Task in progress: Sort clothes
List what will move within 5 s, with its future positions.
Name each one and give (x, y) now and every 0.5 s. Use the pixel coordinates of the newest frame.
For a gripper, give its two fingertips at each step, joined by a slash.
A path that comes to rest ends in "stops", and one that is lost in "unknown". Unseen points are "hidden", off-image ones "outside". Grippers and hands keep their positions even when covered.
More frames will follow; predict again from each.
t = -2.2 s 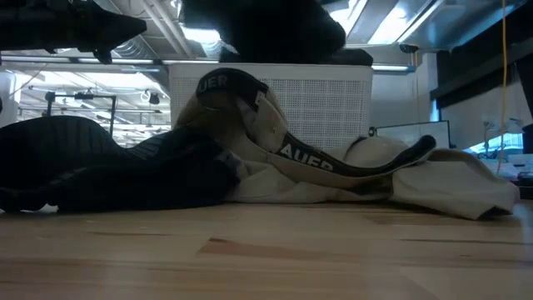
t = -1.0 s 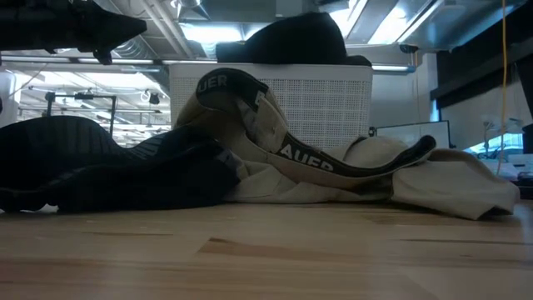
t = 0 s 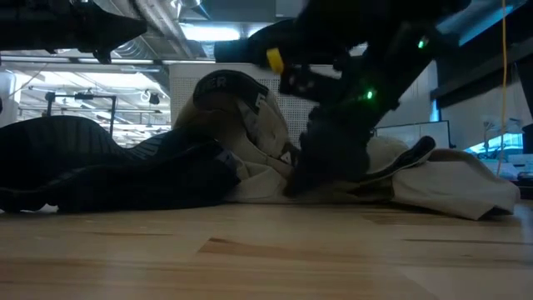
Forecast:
khaki trousers with lettered waistband: (333, 158) (338, 155) (358, 119) (355, 79) (329, 51) (303, 22) (299, 51) (300, 76) (301, 70) (301, 64) (301, 60)
black garment with gray stripes: (110, 168) (112, 168) (115, 165) (119, 164) (122, 166) (126, 168) stops
plain black garment: (285, 52) (286, 52) (289, 52) (296, 52) (305, 53) (313, 54) (315, 62) hidden hidden hidden hidden
white perforated laundry basket: (271, 129) (272, 129) (276, 128) (282, 126) (288, 125) (294, 124) stops
right gripper: (286, 195)/(295, 173) (315, 190)/(319, 180) (310, 78)/(315, 76) (300, 5)/(306, 5) (300, 6)/(306, 6) (300, 7)/(306, 7) (300, 44)/(306, 44) (299, 77)/(309, 78) (290, 55)/(310, 56) (297, 29)/(313, 28) (292, 14)/(303, 11)

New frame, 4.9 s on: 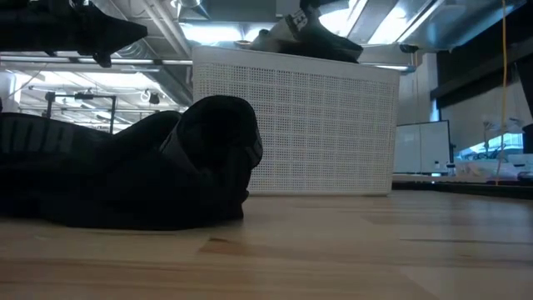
black garment with gray stripes: (127, 168) (127, 168) (127, 170) (133, 163) (202, 92) (252, 20) (257, 11) (257, 26) (257, 35) stops
left gripper: (147, 34)/(146, 28) (147, 34)/(146, 28) (147, 34)/(146, 28) (147, 35)/(146, 29) (147, 35)/(146, 29) (147, 35)/(146, 29) (148, 37)/(146, 31) (148, 40)/(146, 34) (148, 39)/(146, 34) (147, 39)/(146, 33) (146, 68)/(144, 62)
right gripper: (302, 8)/(315, 6) (253, 38)/(255, 31) (233, 107)/(227, 96) (236, 123)/(231, 114) outside outside outside outside outside (366, 21)/(365, 15) (390, 56)/(392, 48)

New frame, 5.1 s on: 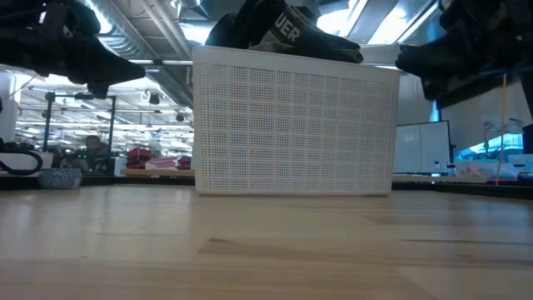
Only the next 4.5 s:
left gripper: (146, 75)/(144, 69) (144, 80)/(142, 74) (132, 57)/(131, 50) (139, 68)/(137, 62) stops
right gripper: (396, 65)/(399, 57) (408, 80)/(410, 74) (423, 79)/(425, 73) (430, 66)/(431, 60) stops

